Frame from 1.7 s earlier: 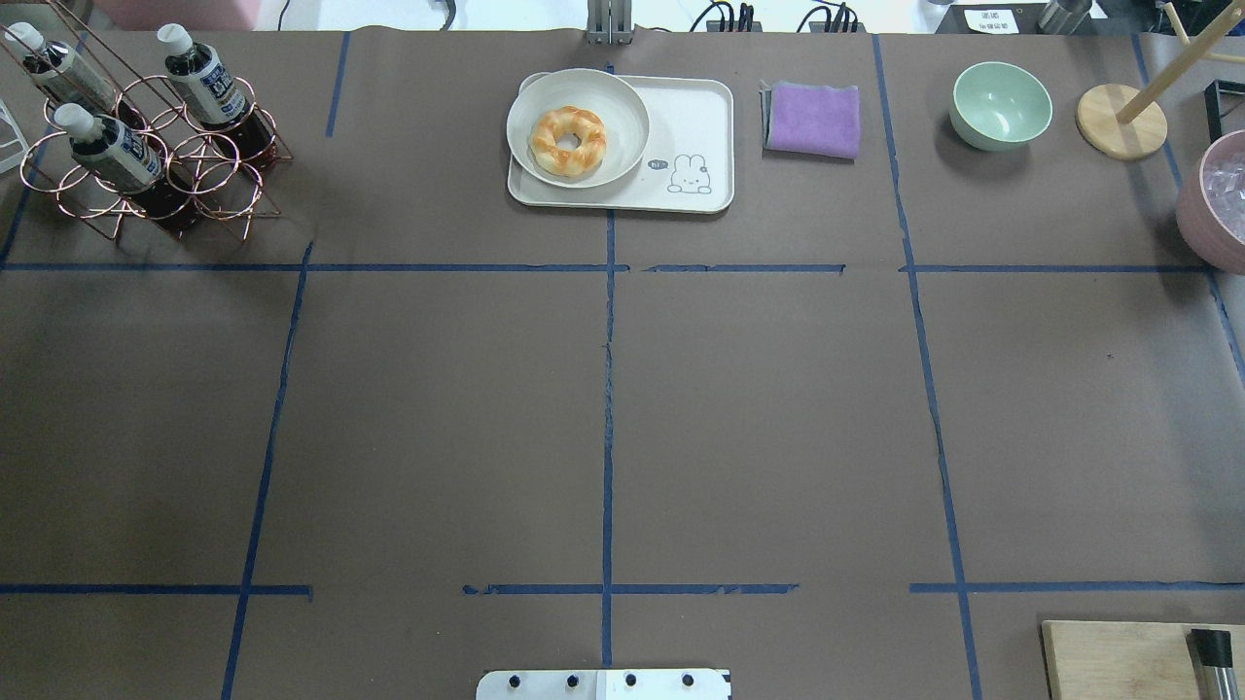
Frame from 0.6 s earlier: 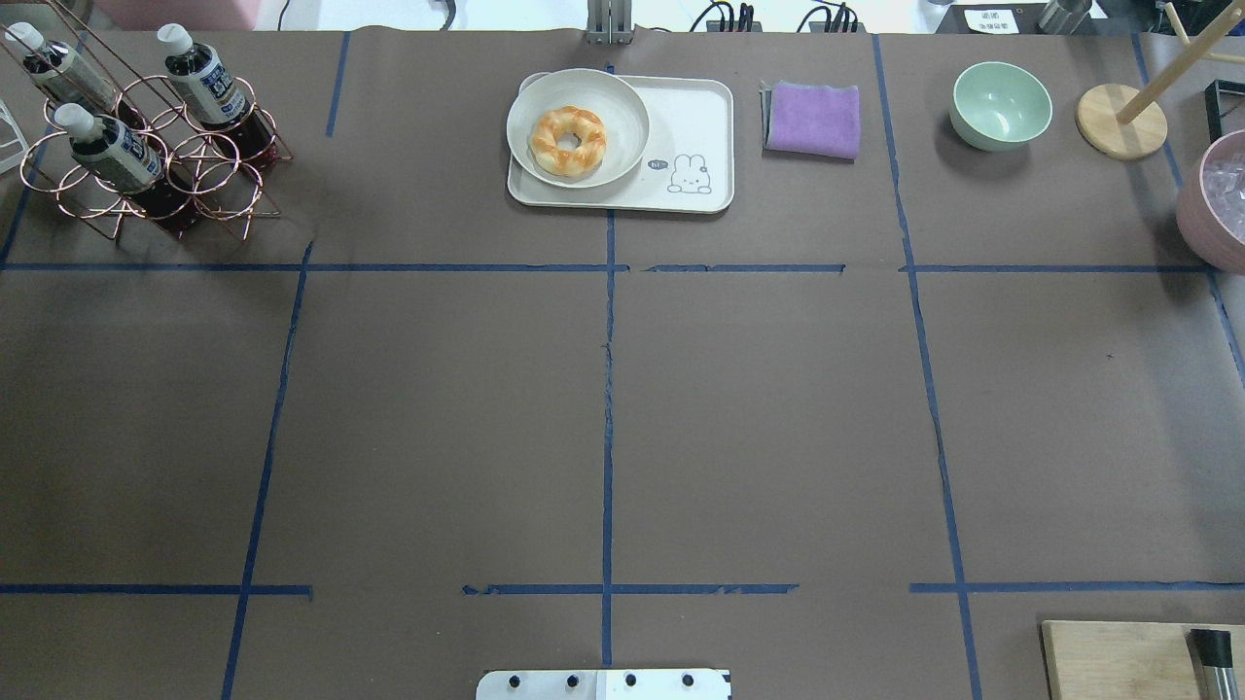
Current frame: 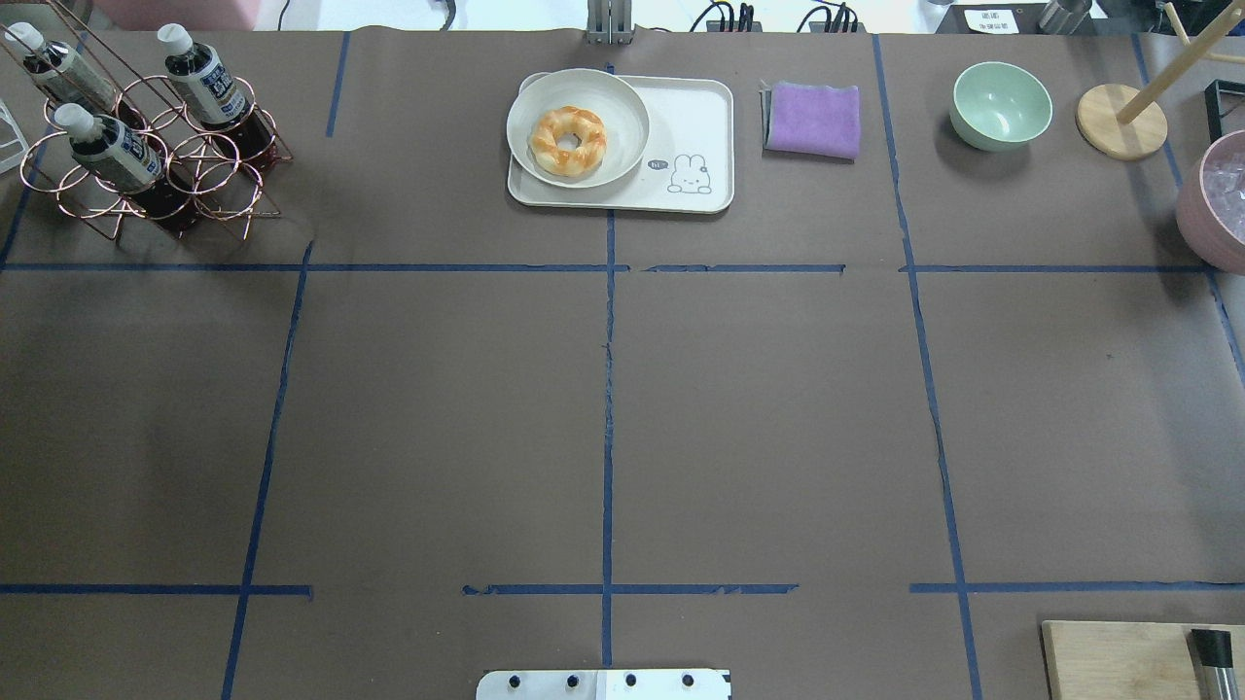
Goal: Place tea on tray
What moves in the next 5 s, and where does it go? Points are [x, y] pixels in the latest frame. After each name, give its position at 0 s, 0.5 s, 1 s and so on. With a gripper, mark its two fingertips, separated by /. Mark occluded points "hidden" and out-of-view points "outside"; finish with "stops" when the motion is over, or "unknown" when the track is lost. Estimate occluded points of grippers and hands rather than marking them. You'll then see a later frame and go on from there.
robot's left gripper: outside outside outside/[78, 126] [31, 122]/[108, 131] [56, 112]/[127, 121] [61, 115]/[123, 123] [61, 121]/[115, 127] [63, 120]/[114, 126] [66, 117]/[116, 123] [78, 118]/[106, 121] [77, 106]/[105, 110]

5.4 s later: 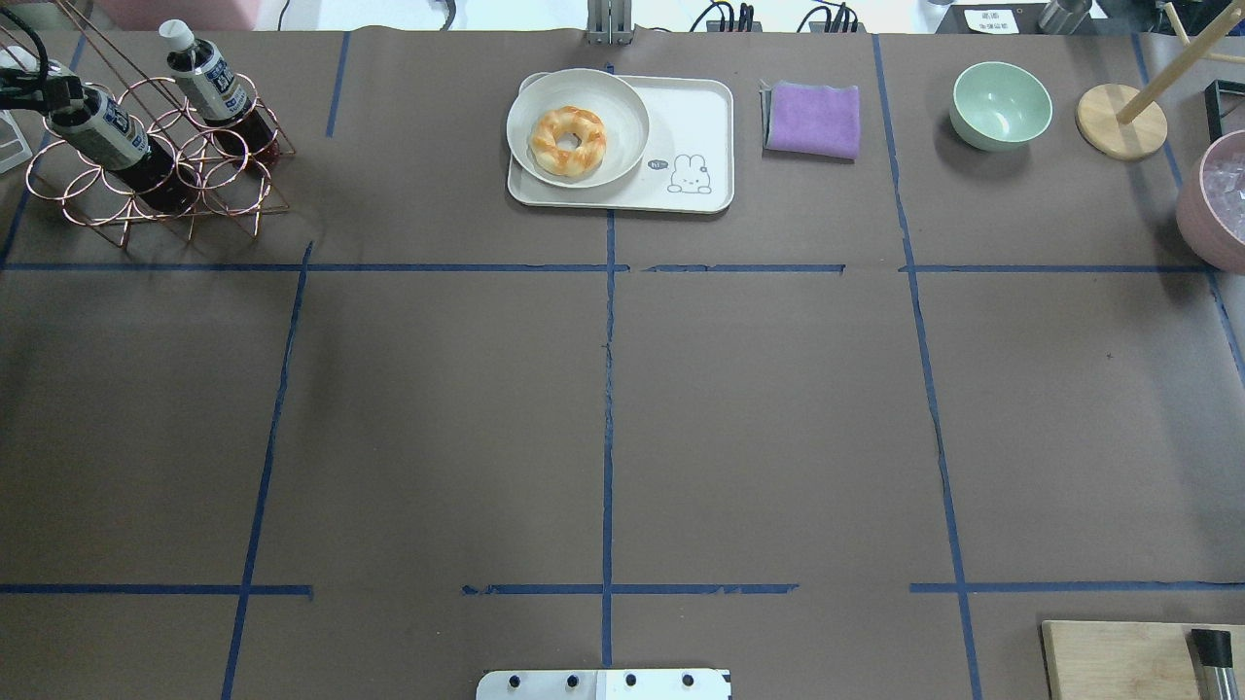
dark tea bottle with white cap: [119, 144] [98, 129] [89, 121] [75, 113] [95, 123] [187, 174] [365, 240] [531, 284] hidden hidden hidden
robot's left gripper: [56, 86]/[84, 90] [28, 68]/[56, 71] [17, 59]/[45, 61] outside/[5, 30] outside [113, 92]/[146, 98] [330, 191]/[364, 194] [503, 238]/[535, 235] [568, 241]/[599, 237] [574, 256]/[605, 253] [560, 264]/[620, 259]

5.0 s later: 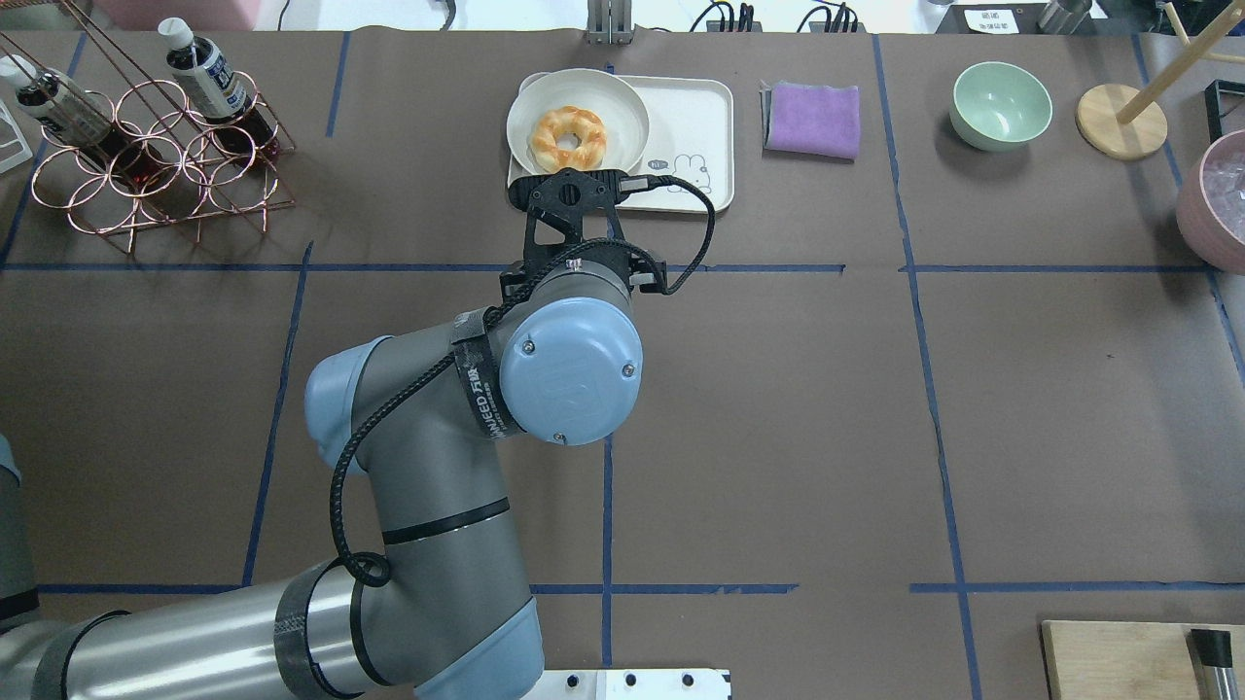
robot's left gripper: [560, 264]/[620, 259] [537, 257]/[627, 256] [414, 258]/[506, 268] [216, 274]/[309, 290] [9, 287]/[102, 313] outside outside outside outside stops
robot's right gripper: outside outside outside outside outside [1225, 247]/outside [1063, 218]/[1137, 217] [889, 234]/[971, 240] [730, 256]/[817, 272] [625, 247]/[716, 263] [560, 237]/[650, 249]

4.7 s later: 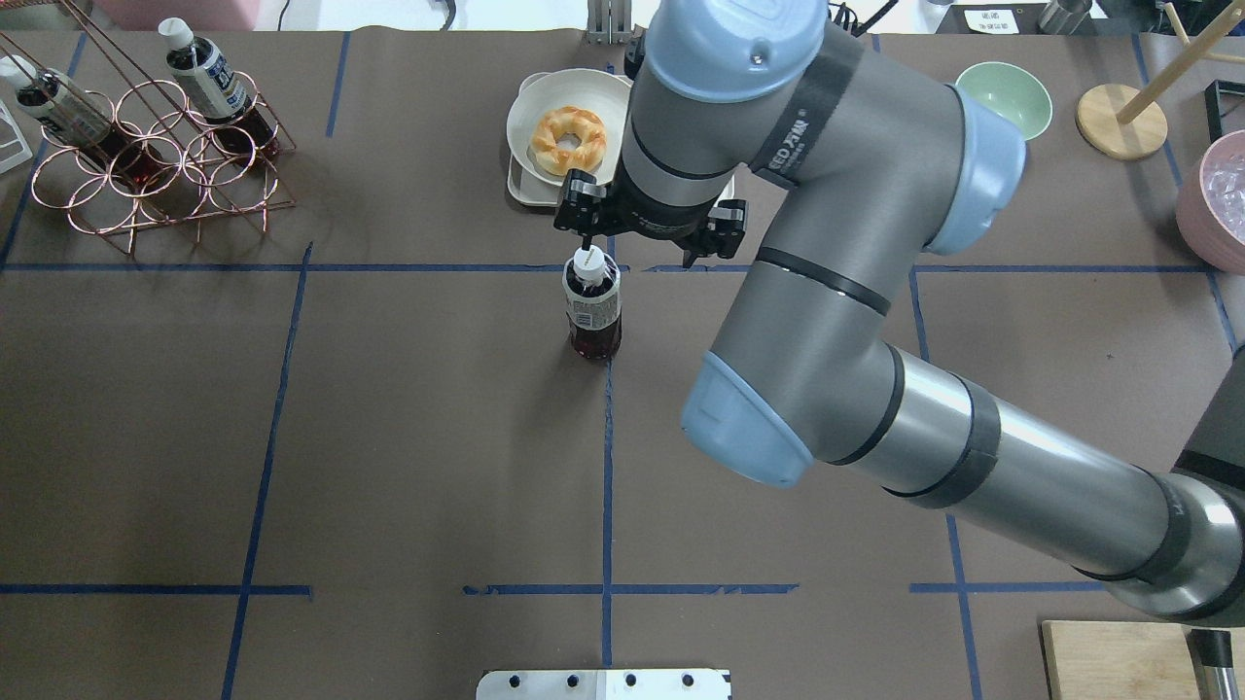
dark tea bottle with white cap: [593, 305] [593, 305] [593, 305] [593, 305] [592, 304] [591, 303] hidden hidden [693, 106] [704, 108] [703, 116]
robot's right gripper: [591, 242]/[682, 257] [551, 237]/[639, 243] [551, 248]/[635, 244] [553, 262]/[627, 257] [561, 266]/[619, 262] [571, 266]/[606, 264] [595, 217]/[625, 215] [659, 99]/[689, 97] [686, 42]/[714, 41] [699, 52]/[727, 51] [694, 63]/[721, 61]

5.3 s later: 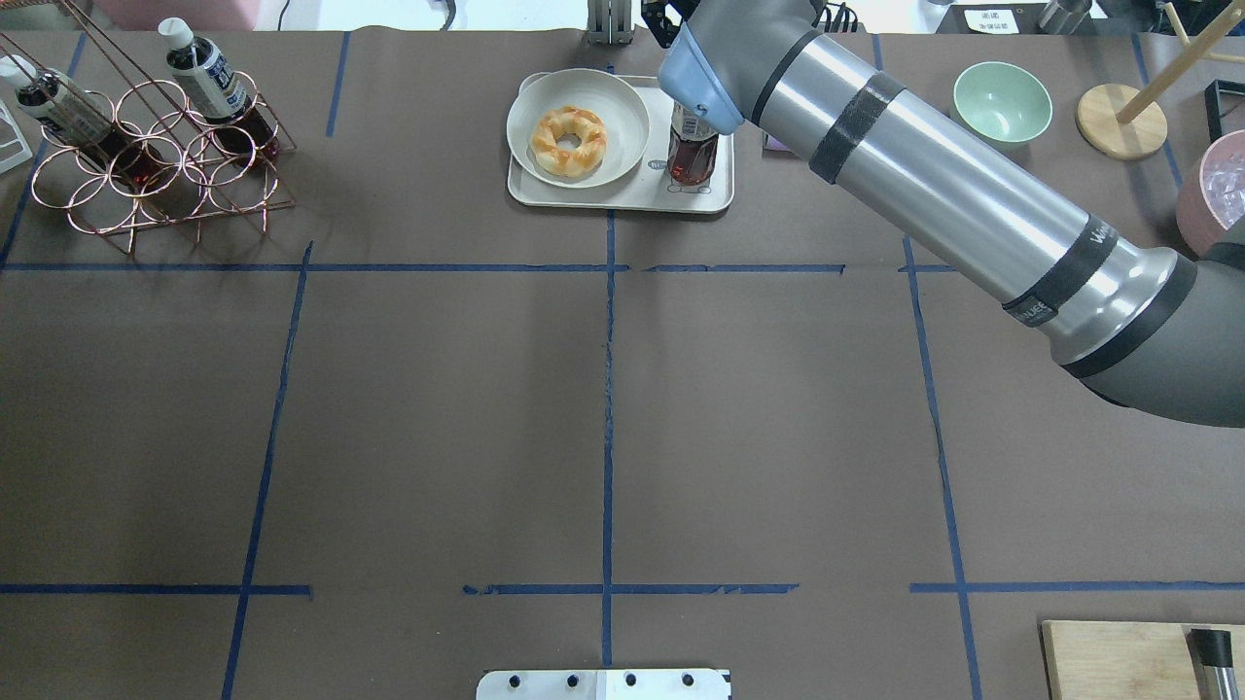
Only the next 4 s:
robot's right gripper: [689, 66]/[717, 65] [668, 60]/[731, 58] [705, 17]/[788, 18] [902, 71]/[982, 62] [1121, 171]/[1194, 150] outside outside outside outside

